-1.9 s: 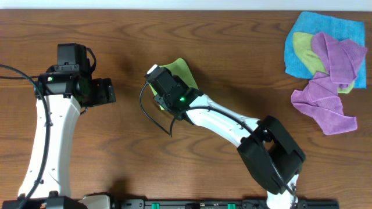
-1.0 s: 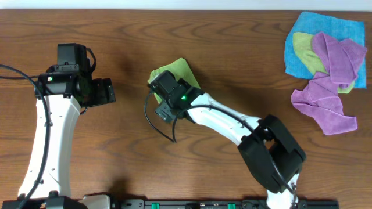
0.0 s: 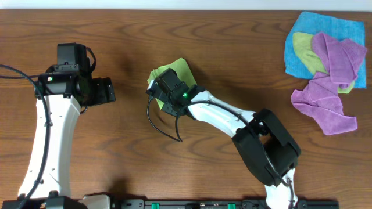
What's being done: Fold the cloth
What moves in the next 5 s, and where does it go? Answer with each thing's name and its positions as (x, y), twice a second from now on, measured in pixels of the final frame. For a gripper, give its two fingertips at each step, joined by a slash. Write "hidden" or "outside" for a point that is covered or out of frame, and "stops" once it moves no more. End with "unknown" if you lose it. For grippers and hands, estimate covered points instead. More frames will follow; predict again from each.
folded green cloth: (173, 83) (171, 85) (170, 87) (170, 87) stops
robot's left gripper: (77, 98)/(108, 93) (78, 98)/(108, 93) (80, 102)/(110, 97) (80, 102)/(110, 97) (80, 102)/(110, 96) (80, 101)/(110, 96) (80, 101)/(110, 96) (80, 101)/(110, 96) (86, 102)/(115, 96) (90, 104)/(119, 99) (91, 104)/(119, 99)
robot's right gripper: (170, 100)/(170, 100) (165, 101)/(165, 101) (163, 106)/(163, 106) (165, 102)/(165, 102) (162, 100)/(162, 100) (162, 105)/(162, 105) (159, 106)/(159, 106) (155, 112)/(164, 96) (159, 97)/(179, 77) (263, 72)/(300, 73) (287, 127)/(325, 134)

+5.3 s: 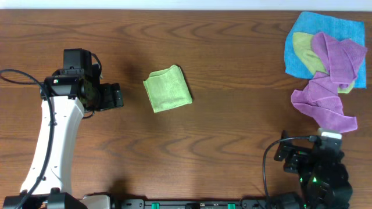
robot's left gripper: (91, 104)/(119, 99) (91, 104)/(119, 98) (91, 108)/(120, 102) (91, 109)/(120, 103) (91, 109)/(120, 103) (91, 114)/(120, 106) (93, 118)/(119, 104) (123, 107)/(137, 80) (176, 110)/(177, 84) (170, 122)/(173, 97) (167, 120)/(169, 96)
robot's right gripper: (283, 131)/(319, 138) (281, 145)/(317, 151) (285, 127)/(320, 134) (271, 131)/(303, 136) (267, 142)/(298, 148) stops

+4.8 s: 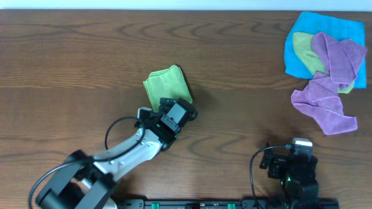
folded green cloth: (168, 89) (168, 89) (166, 87) (167, 85) (168, 84) (169, 83) (149, 77) (107, 51) (116, 46) (124, 40) (127, 39)
robot's left gripper: (169, 125)/(172, 100) (162, 114)/(163, 91) (155, 105)/(155, 83) (146, 104)/(144, 82) (155, 100)/(153, 84) (155, 94)/(155, 93) (133, 75)/(133, 74) (97, 39)/(97, 38) outside (116, 23)/(116, 22) (114, 42)/(113, 39)

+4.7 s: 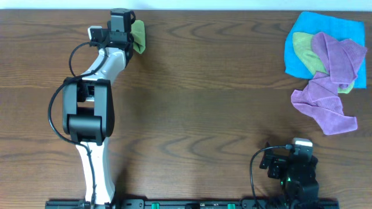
folded green cloth: (128, 38) (126, 40) (123, 41) stops
robot's left gripper: (117, 29)/(117, 28) (112, 45)/(112, 41) (113, 56)/(114, 31) outside (125, 33)/(128, 12) (120, 21)/(124, 2) (137, 32)/(143, 11) (138, 36)/(144, 15) (135, 46)/(146, 24) (96, 53)/(118, 29) (78, 135)/(108, 124)

